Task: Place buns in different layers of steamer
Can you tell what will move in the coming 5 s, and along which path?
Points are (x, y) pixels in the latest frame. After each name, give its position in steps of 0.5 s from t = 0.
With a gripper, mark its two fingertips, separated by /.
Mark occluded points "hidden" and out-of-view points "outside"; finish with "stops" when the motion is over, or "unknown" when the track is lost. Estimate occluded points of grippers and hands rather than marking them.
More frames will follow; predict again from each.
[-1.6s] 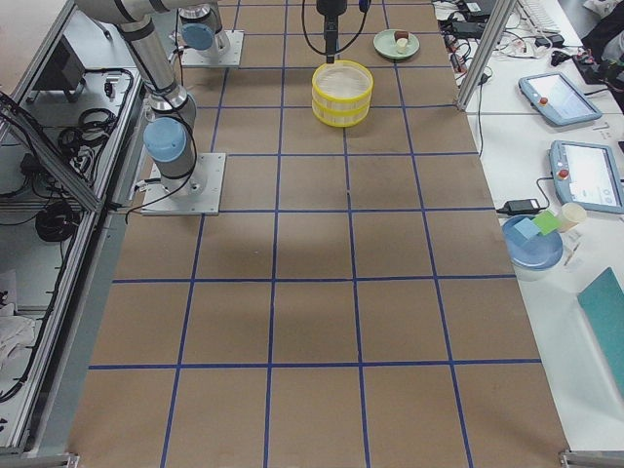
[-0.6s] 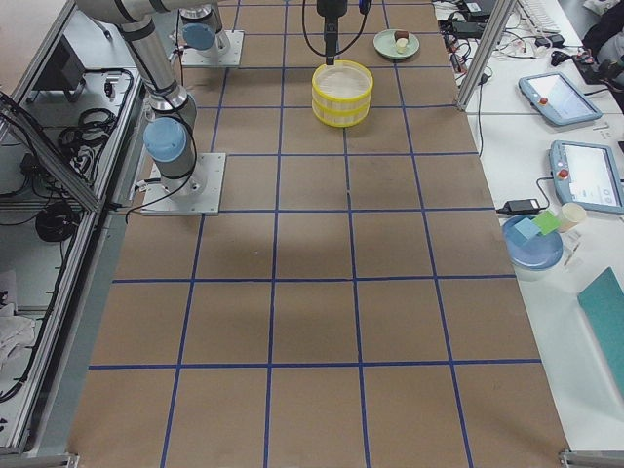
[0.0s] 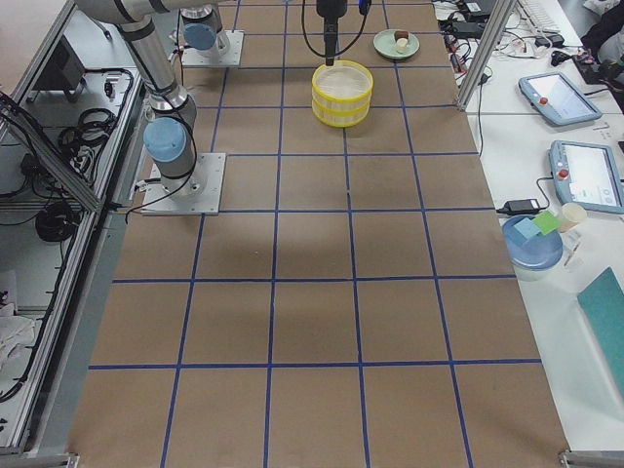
robot's left gripper: outside outside outside outside (383, 10)/(387, 22) (392, 21)/(395, 31) (398, 27)/(403, 35) (396, 30)/(405, 37) (397, 34)/(408, 40) (396, 41)/(407, 46) (395, 44)/(406, 49)
robot's right gripper: (330, 48)/(330, 66) (330, 48)/(330, 66) (331, 54)/(333, 72) (332, 57)/(334, 75) (332, 57)/(335, 75) (329, 54)/(333, 72) (333, 56)/(337, 74) (347, 69)/(350, 85) (347, 79)/(348, 95) (344, 95)/(344, 109) (344, 105)/(344, 108)

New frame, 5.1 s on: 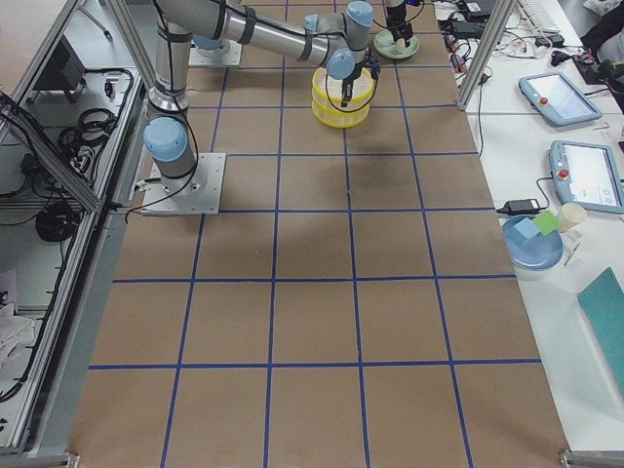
yellow upper steamer layer: (342, 87) (337, 81) (331, 75) (326, 76) (324, 78) (323, 79) (323, 79) (323, 79) (333, 79) (351, 78) (349, 81)
robot's left gripper: (395, 44)/(406, 49) (401, 46)/(404, 48) (403, 36)/(405, 37) (401, 42)/(402, 43) (384, 64)/(385, 65) (361, 79)/(362, 79) (346, 81)/(351, 84) (340, 74)/(351, 81) (352, 51)/(361, 61) (363, 27)/(366, 38) (377, 19)/(376, 31)
robot's right gripper: (344, 106)/(344, 107) (341, 92)/(341, 94) (334, 91)/(334, 93) (328, 100)/(328, 102) (327, 101)/(327, 103) (326, 101)/(326, 103) (325, 102)/(326, 104) (325, 102)/(326, 104) (332, 109)/(333, 111) (352, 97)/(352, 99) (348, 97)/(348, 98)

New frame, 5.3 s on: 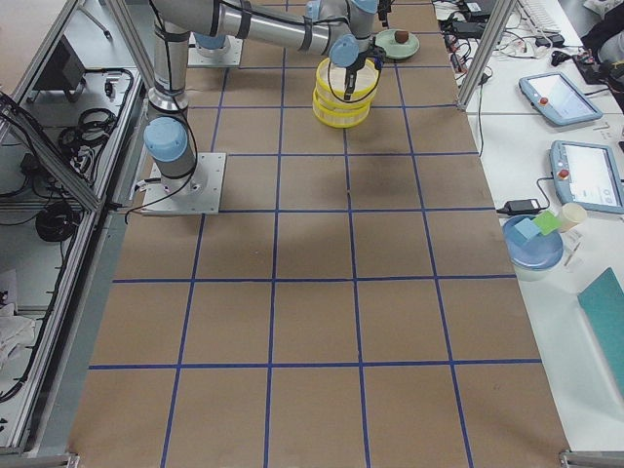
brown bun: (401, 36) (401, 36) (401, 36) (401, 36) (401, 36) (401, 35) (401, 31) (391, 40) (380, 49) (369, 58) (359, 69)
robot's left gripper: (387, 17)/(384, 30) (397, 23)/(393, 34) (401, 28)/(397, 39) (401, 32)/(397, 42) (402, 34)/(398, 43) (401, 40)/(400, 43) (403, 32)/(402, 34) (410, 22)/(409, 23) (399, 31)/(399, 32) (372, 59)/(372, 60) (353, 68)/(352, 71)
robot's right gripper: (346, 99)/(346, 101) (344, 103)/(344, 105) (342, 106)/(342, 107) (340, 105)/(340, 107) (341, 103)/(341, 105) (343, 75)/(343, 90) (340, 43)/(339, 60) (346, 39)/(343, 59) (341, 41)/(339, 60) (338, 47)/(340, 65) (337, 48)/(339, 66)

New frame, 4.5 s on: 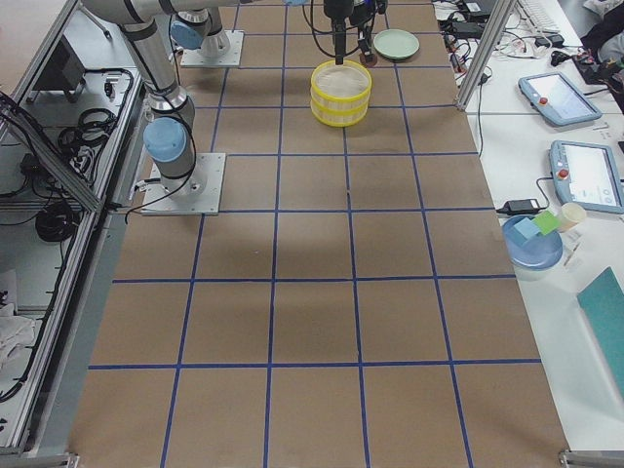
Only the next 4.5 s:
brown bun: (369, 58) (358, 70) (347, 81) (337, 92) stops
robot's left gripper: (370, 61)/(370, 62) (351, 68)/(350, 71) (345, 59)/(342, 69) (345, 35)/(344, 45) outside/(345, 2) outside outside stops

